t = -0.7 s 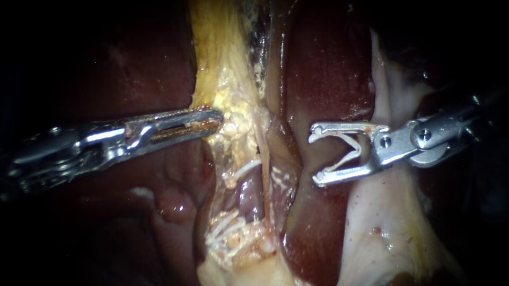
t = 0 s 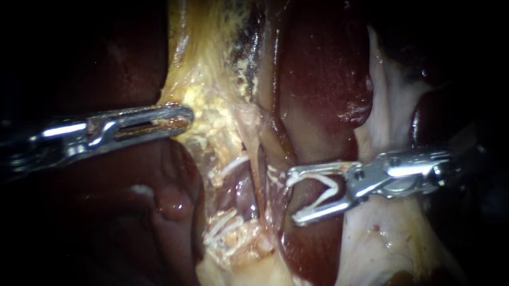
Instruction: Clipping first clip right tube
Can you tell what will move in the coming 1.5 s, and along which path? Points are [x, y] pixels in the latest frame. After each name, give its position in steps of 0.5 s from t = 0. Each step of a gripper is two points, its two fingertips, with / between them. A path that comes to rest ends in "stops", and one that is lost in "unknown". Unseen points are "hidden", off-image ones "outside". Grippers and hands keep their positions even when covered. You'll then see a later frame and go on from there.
white surgical clip: [315, 193] [278, 207] [256, 223] [262, 205]
left gripper: [192, 112]/[190, 125] [183, 119]/[180, 133] stops
right gripper: [289, 172]/[295, 220] [258, 188]/[258, 230] [232, 207]/[239, 248] [241, 203]/[242, 215]

